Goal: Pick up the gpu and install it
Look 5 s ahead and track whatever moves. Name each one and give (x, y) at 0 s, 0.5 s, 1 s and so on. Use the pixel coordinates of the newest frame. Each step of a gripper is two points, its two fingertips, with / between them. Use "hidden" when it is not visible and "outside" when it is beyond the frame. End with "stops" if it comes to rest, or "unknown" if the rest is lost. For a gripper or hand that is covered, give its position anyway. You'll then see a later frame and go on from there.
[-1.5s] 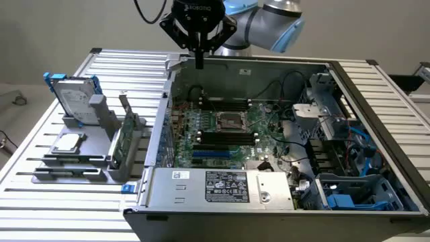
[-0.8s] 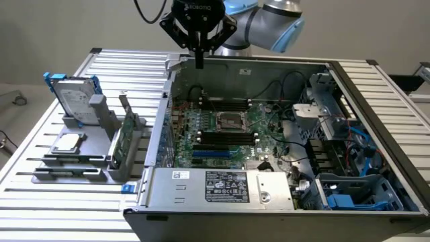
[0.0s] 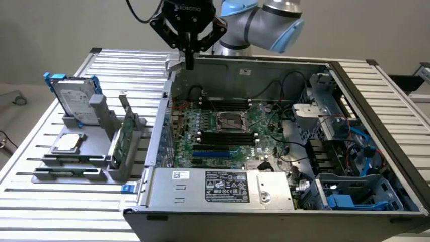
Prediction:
gripper: (190, 66)/(189, 66) (178, 68)/(177, 68) (166, 69)/(166, 69) (155, 71)/(155, 71) (144, 72)/(144, 72) (134, 73)/(133, 73) (125, 74)/(125, 74) (118, 75)/(118, 75) (111, 77)/(111, 77) (108, 77)/(107, 77) (108, 78)/(107, 78)

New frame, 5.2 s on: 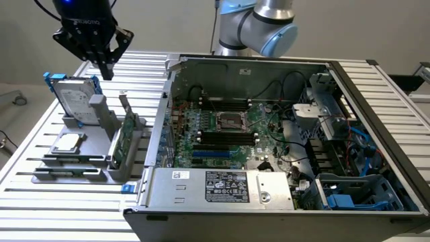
gripper: (109, 78)/(109, 78) (111, 78)/(111, 78) (111, 78)/(111, 78) (111, 78)/(111, 78) (113, 79)/(108, 79) (117, 83)/(103, 83) (117, 89)/(103, 89) (117, 94)/(103, 95) (116, 99)/(103, 99) (116, 103)/(103, 103) (116, 107)/(104, 107)

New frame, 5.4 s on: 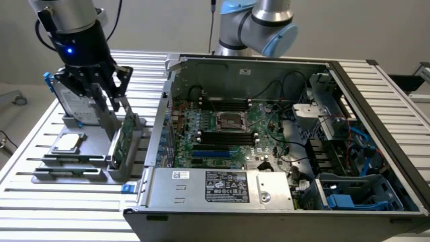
gripper: (117, 109)/(104, 109) (118, 112)/(105, 112) (118, 115)/(106, 115) (119, 118)/(107, 118) (120, 121)/(108, 121) (121, 125)/(109, 125) (122, 128)/(110, 128) (123, 130)/(111, 131) stops

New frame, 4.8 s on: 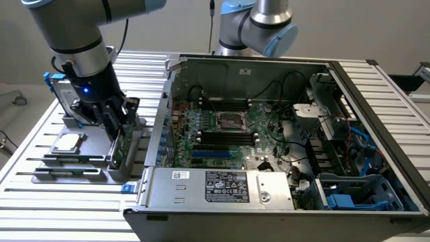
green graphics card: (122, 140) (122, 140) (122, 140) (122, 140) (122, 140) (122, 140) (122, 140) (122, 140) (120, 137) (118, 132) (115, 128)
gripper: (125, 133)/(113, 133) (125, 133)/(114, 133) (125, 134)/(114, 134) (126, 134)/(114, 135) (125, 134)/(114, 135) (123, 135)/(116, 135) (123, 135)/(116, 135) (123, 135)/(116, 135) (122, 132)/(115, 132) (120, 126)/(113, 126) (118, 120)/(110, 120)

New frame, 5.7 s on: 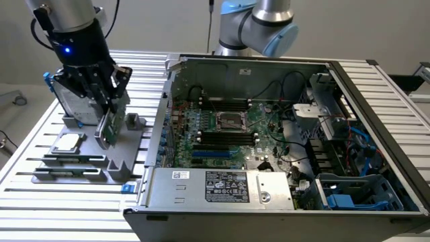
green graphics card: (112, 121) (112, 113) (112, 105) (115, 99) (123, 93) (131, 88) (139, 83) (148, 82) (159, 82) (171, 85) (184, 88)
gripper: (114, 110)/(106, 110) (114, 101)/(106, 101) (115, 93)/(106, 93) (118, 83)/(110, 83) (127, 77)/(118, 77) (136, 72)/(127, 72) (145, 68)/(135, 67) (155, 67)/(145, 66) (166, 67)/(157, 66) (179, 70)/(169, 69) (191, 74)/(182, 73)

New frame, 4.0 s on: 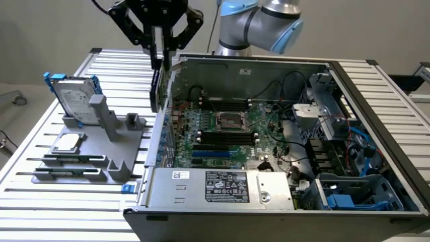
green graphics card: (159, 82) (171, 85) (184, 88) (198, 92) (210, 95) (221, 98) (231, 101) (235, 102) stops
gripper: (166, 67)/(157, 66) (179, 70)/(169, 69) (191, 74)/(182, 73) (204, 77)/(195, 76) (216, 81)/(207, 80) (228, 85)/(219, 84) (238, 88)/(230, 87) stops

